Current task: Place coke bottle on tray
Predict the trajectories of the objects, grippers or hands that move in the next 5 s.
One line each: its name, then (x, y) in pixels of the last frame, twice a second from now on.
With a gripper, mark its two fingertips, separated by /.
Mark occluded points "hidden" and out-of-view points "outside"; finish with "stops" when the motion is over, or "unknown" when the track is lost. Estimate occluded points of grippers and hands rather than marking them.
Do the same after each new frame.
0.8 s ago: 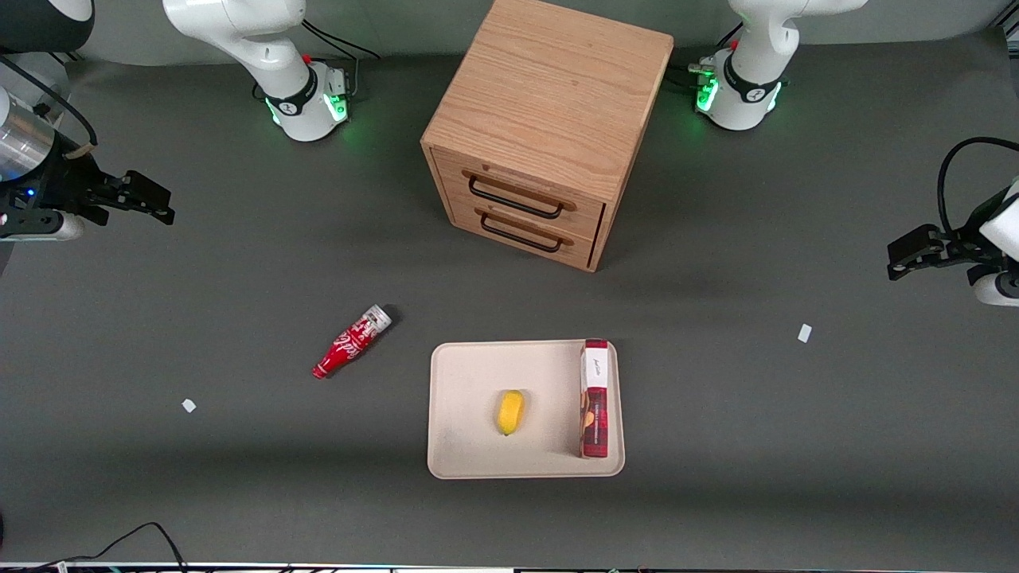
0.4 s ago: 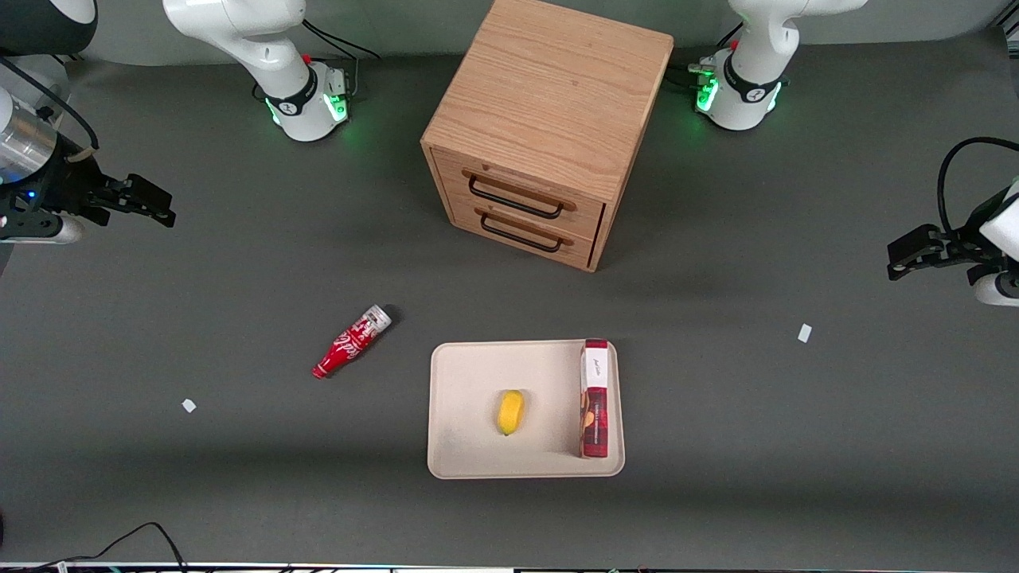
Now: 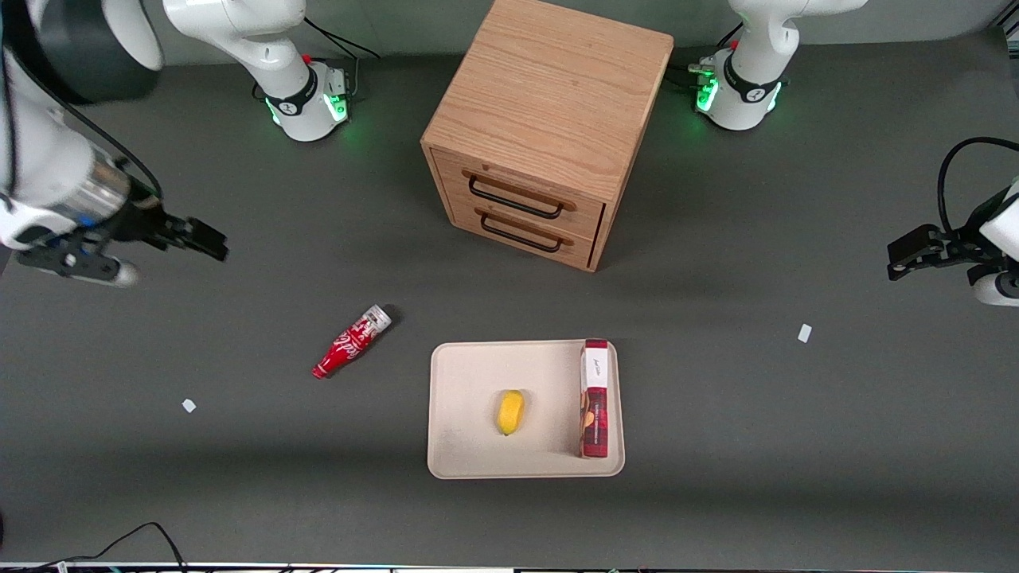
red coke bottle: (353, 341) (353, 341) (353, 341) (354, 342) (353, 347) (347, 355) (363, 371) (417, 387) (443, 392) (452, 393) (453, 393)
gripper: (170, 246)/(223, 256) (285, 305)/(320, 330) (331, 327)/(355, 354) (349, 332)/(370, 358) (355, 339)/(368, 355) (346, 346)/(361, 362) (348, 362)/(372, 375) (410, 388)/(438, 388) (440, 389)/(465, 387) stops

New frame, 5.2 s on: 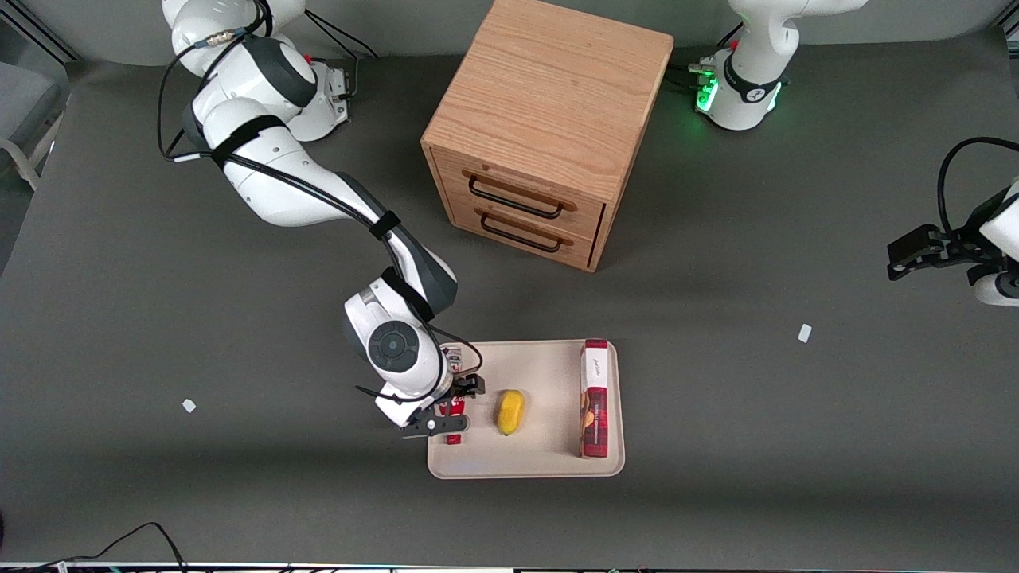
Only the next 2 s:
red coke bottle: (454, 393) (458, 393) (468, 392) (486, 389) (487, 388)
gripper: (432, 399)/(472, 395) (431, 400)/(474, 396) (394, 403)/(444, 400) (273, 352)/(332, 350) (157, 289)/(215, 293)

